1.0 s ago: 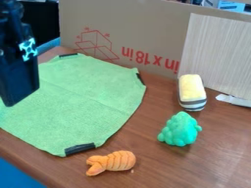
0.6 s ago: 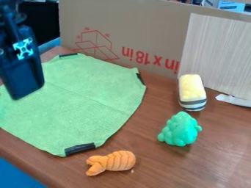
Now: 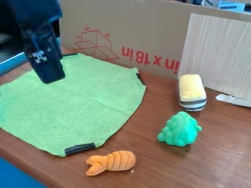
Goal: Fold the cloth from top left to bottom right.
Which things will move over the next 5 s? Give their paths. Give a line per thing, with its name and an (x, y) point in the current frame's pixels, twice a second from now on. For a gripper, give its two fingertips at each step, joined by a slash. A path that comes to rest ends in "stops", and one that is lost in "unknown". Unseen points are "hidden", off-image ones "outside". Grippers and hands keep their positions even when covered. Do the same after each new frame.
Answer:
black robot gripper: (55, 80)/(49, 57) (59, 95)/(56, 71) (55, 82)/(50, 62) (62, 61)/(52, 45) (67, 48)/(54, 36) (69, 50)/(57, 38) (72, 53)/(60, 41) (74, 60)/(64, 49) (72, 62)/(65, 56) (71, 60)/(67, 57) (71, 60)/(68, 57)

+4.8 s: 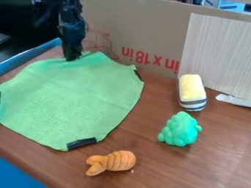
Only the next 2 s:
green cloth with black tabs: (71, 98) (71, 98) (71, 108) (70, 111) (69, 113)
black robot gripper: (71, 60)/(68, 57) (70, 59)/(67, 56) (65, 93)/(69, 87) (73, 112)/(75, 105) (77, 123)/(79, 115)

